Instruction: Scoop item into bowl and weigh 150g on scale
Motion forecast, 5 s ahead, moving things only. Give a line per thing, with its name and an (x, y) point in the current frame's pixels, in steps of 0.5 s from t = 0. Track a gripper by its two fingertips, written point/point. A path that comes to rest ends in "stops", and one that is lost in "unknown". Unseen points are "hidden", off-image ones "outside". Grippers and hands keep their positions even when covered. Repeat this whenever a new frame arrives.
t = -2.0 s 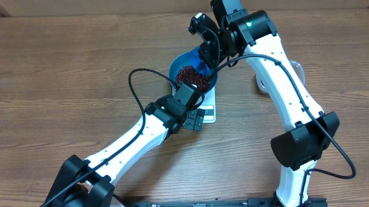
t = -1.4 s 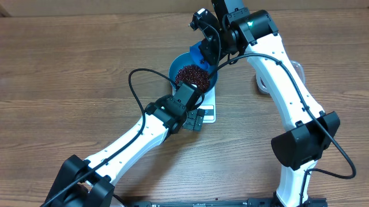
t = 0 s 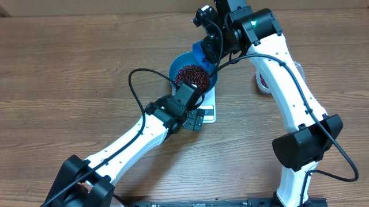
blue measuring scoop: (208, 53) (246, 47) (284, 59) (292, 67) (289, 72) (287, 76) stops
robot's right gripper: (207, 50)/(207, 50) (237, 42)/(237, 42) (300, 52)/(300, 52) (284, 71)/(284, 71) (283, 64)/(295, 69) (292, 59)/(311, 65) (300, 58)/(326, 66) (304, 58)/(330, 68) stops

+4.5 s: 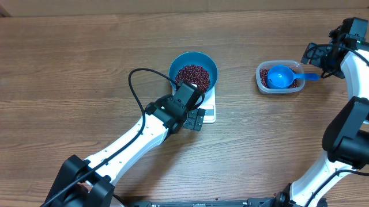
robot's right gripper: (305, 58)/(330, 68) (305, 58)/(330, 68) (305, 58)/(331, 68) (305, 58)/(330, 68) (305, 58)/(331, 68) (305, 58)/(330, 68) (305, 58)/(330, 68) (305, 58)/(330, 68) (293, 51)/(320, 59) (252, 37)/(282, 37) (248, 36)/(278, 35)

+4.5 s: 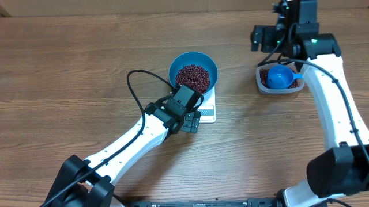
robot's right gripper: (252, 37)/(282, 37) (248, 36)/(278, 35) (248, 36)/(278, 35) (248, 36)/(278, 35) (250, 34)/(281, 33) (245, 77)/(273, 77) (248, 71)/(277, 70) (242, 94)/(268, 92) (243, 103)/(269, 101) (245, 113)/(271, 111) (247, 120)/(273, 117)

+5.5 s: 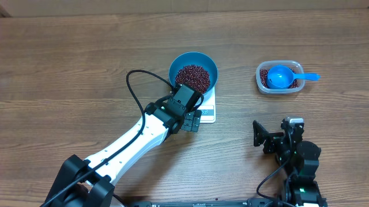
robot's left gripper: (166, 112)/(193, 118) (166, 112)/(193, 118) (166, 112)/(193, 118) (166, 112)/(193, 118) (168, 110)/(195, 116) (168, 106)/(196, 112) (143, 93)/(175, 97) (128, 107)/(156, 110) (113, 122)/(141, 122) (102, 121)/(133, 122) (102, 121)/(133, 122)
robot's right gripper: (256, 122)/(282, 121) (258, 119)/(287, 114) (260, 118)/(290, 112) stops

